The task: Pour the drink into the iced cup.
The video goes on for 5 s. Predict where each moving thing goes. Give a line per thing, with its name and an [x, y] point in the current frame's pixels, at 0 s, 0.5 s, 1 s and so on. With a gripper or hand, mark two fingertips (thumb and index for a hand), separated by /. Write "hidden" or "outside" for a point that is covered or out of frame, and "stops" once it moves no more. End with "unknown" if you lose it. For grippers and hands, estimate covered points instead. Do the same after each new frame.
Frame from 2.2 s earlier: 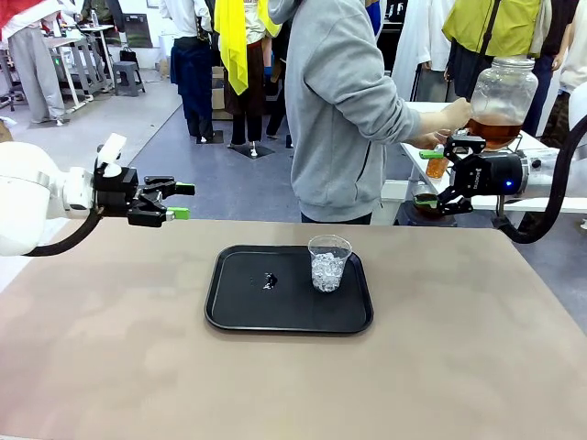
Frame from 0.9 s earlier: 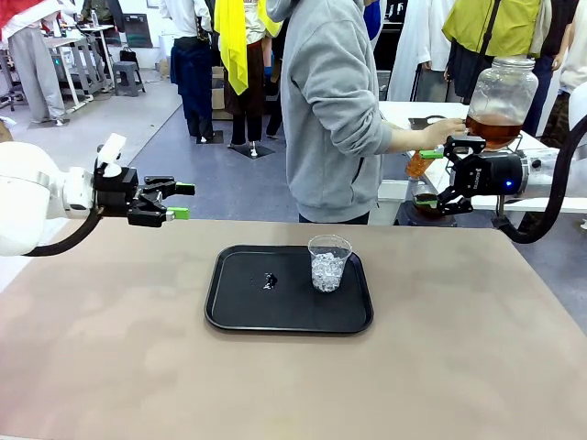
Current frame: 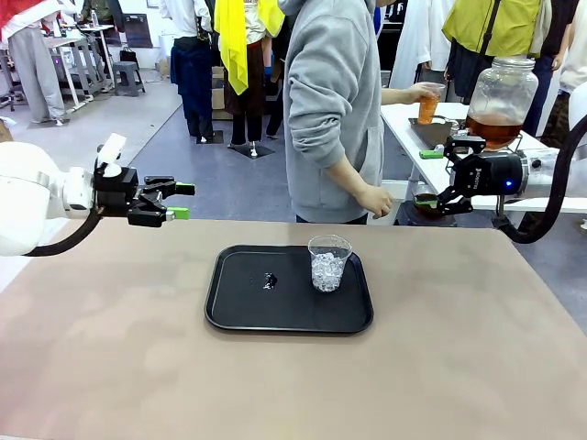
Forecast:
plastic cup of amber drink: [429, 103] [443, 112] stops
hand on the left: [391, 200]/[389, 212] [374, 209]/[371, 220] [373, 212]/[370, 223] [369, 214]/[365, 225] [348, 222]/[343, 231] [322, 226]/[314, 236] [275, 222]/[269, 233] [260, 216]/[255, 227] [277, 203]/[276, 216] [307, 207]/[315, 231] [320, 208]/[331, 239]
hand on the right: [435, 95]/[439, 87] [446, 103]/[452, 97] [449, 104]/[455, 99] [433, 101]/[439, 95] outside outside [353, 207]/[357, 214] [352, 219]/[358, 225] [362, 218]/[366, 225] [367, 217]/[371, 224] [369, 217]/[374, 225]

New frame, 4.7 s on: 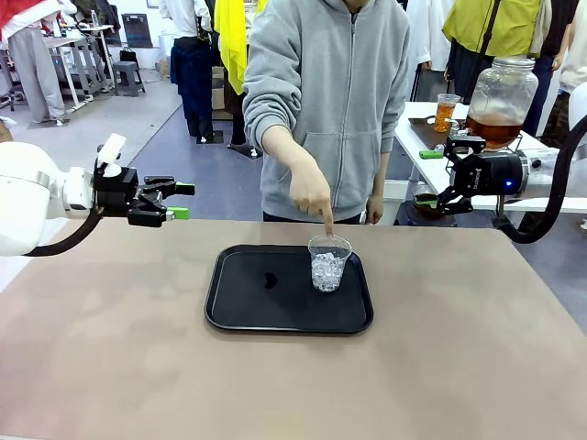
robot's right gripper: [417, 199]/[421, 156] [417, 199]/[421, 156] [417, 195]/[422, 156] [413, 182]/[417, 161] [412, 182]/[416, 163] [408, 179]/[415, 182] [402, 190]/[409, 208] [398, 193]/[405, 211] [392, 200]/[399, 219] [375, 220]/[382, 241] [363, 235]/[371, 256]

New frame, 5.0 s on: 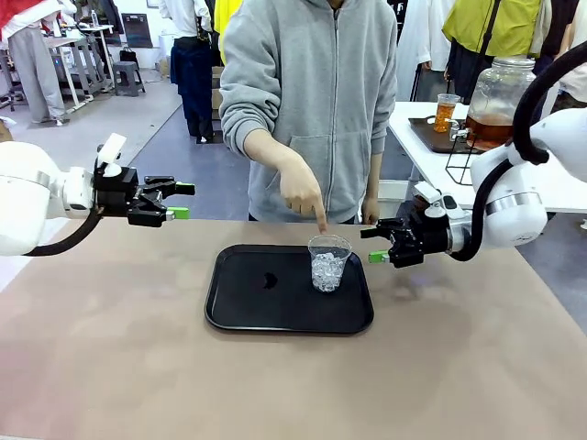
clear plastic cup with ice: [328, 263] [328, 263] [328, 263] [328, 263] [328, 263] [328, 263] [328, 263] [330, 262] [333, 260] [341, 233] [350, 195]
hand on the left: [311, 208]/[324, 233] [311, 204]/[325, 227] [297, 200]/[305, 217] [259, 203]/[254, 209] [247, 209]/[240, 217] [251, 214]/[245, 223] [251, 214]/[245, 223] [252, 214]/[246, 224] [253, 214]/[246, 224] stops
robot's right gripper: [363, 235]/[371, 256] [351, 240]/[359, 261] [343, 247]/[352, 267] [338, 251]/[349, 271] [333, 252]/[345, 272] [328, 257]/[342, 277] [321, 257]/[336, 277] [317, 260]/[332, 279] [317, 262]/[331, 278] [326, 232]/[338, 248] [337, 190]/[346, 207]

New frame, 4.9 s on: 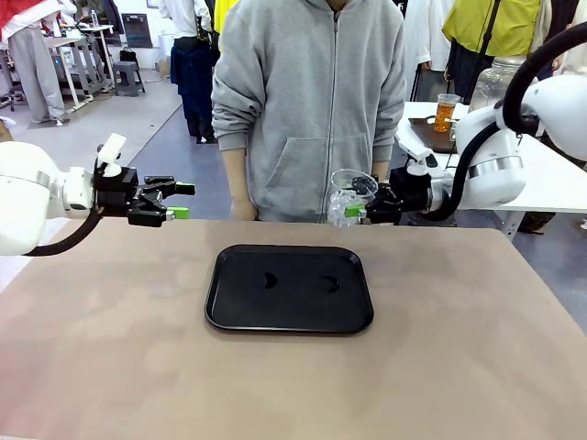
clear plastic cup with ice: [349, 198] [351, 184] [349, 182] [349, 183] [349, 183] [350, 183] [350, 183] [350, 183] [351, 182] [348, 181] [339, 181]
hand on the left: [257, 215]/[250, 225] [258, 215]/[251, 225] [268, 214]/[262, 225] [296, 185]/[297, 188] [332, 149]/[350, 141] [342, 156]/[368, 157] [346, 155]/[371, 161] [347, 156]/[371, 161] [346, 155]/[371, 160] [340, 154]/[366, 159] [331, 154]/[358, 159]
hand on the right: [364, 218]/[369, 226] [365, 219]/[370, 226] [365, 219]/[369, 226] [365, 219]/[370, 226] [369, 218]/[375, 225] [376, 218]/[381, 225] [382, 217]/[386, 225] [383, 217]/[387, 225] [381, 217]/[386, 224] [379, 216]/[383, 224] [376, 215]/[380, 223]
robot's right gripper: [336, 195]/[345, 211] [339, 180]/[346, 194] [338, 179]/[344, 192] [339, 179]/[345, 192] [339, 179]/[345, 192] [339, 179]/[345, 192] [339, 179]/[345, 191] [339, 179]/[345, 191] [339, 179]/[345, 191] [355, 178]/[364, 194] [392, 190]/[400, 209]

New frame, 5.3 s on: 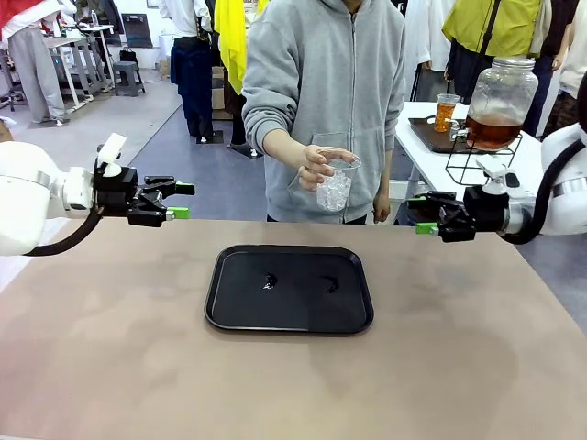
clear plastic cup with ice: [336, 180] [337, 179] [336, 184] [338, 194] [366, 180] [419, 153] [431, 150] [439, 153] [443, 157] stops
hand on the left: [328, 153]/[355, 159] [329, 152]/[355, 157] [329, 158]/[353, 162] [330, 170]/[352, 171] [379, 159]/[400, 158] [434, 131]/[443, 131] [454, 119]/[464, 116] [459, 111]/[469, 109] [461, 112]/[468, 117] [463, 112]/[470, 117] [466, 111]/[472, 116]
hand on the right: [375, 214]/[379, 222] [375, 214]/[379, 221] [370, 211]/[374, 218] [357, 205]/[360, 212] [369, 189]/[377, 188] [417, 151]/[427, 145] [428, 154]/[439, 144] [435, 155]/[447, 145] [438, 160]/[450, 150] stops

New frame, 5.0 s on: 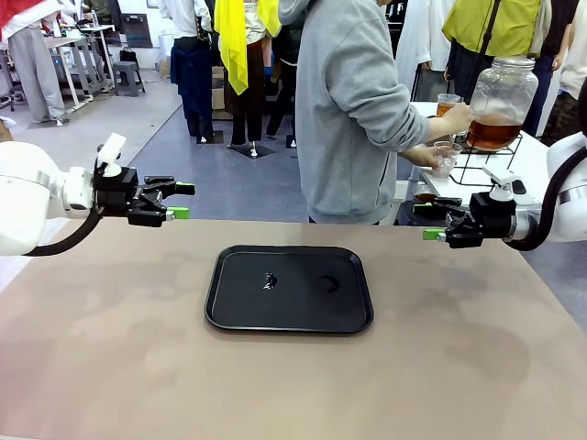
hand on the left: [466, 111]/[472, 116] [472, 113]/[479, 120] [475, 116]/[479, 125] [476, 116]/[479, 126] [476, 116]/[479, 127] [476, 116]/[479, 127] [476, 116]/[479, 127] [476, 116]/[479, 127] [473, 116]/[477, 125] [466, 115]/[472, 122] [460, 115]/[468, 118]

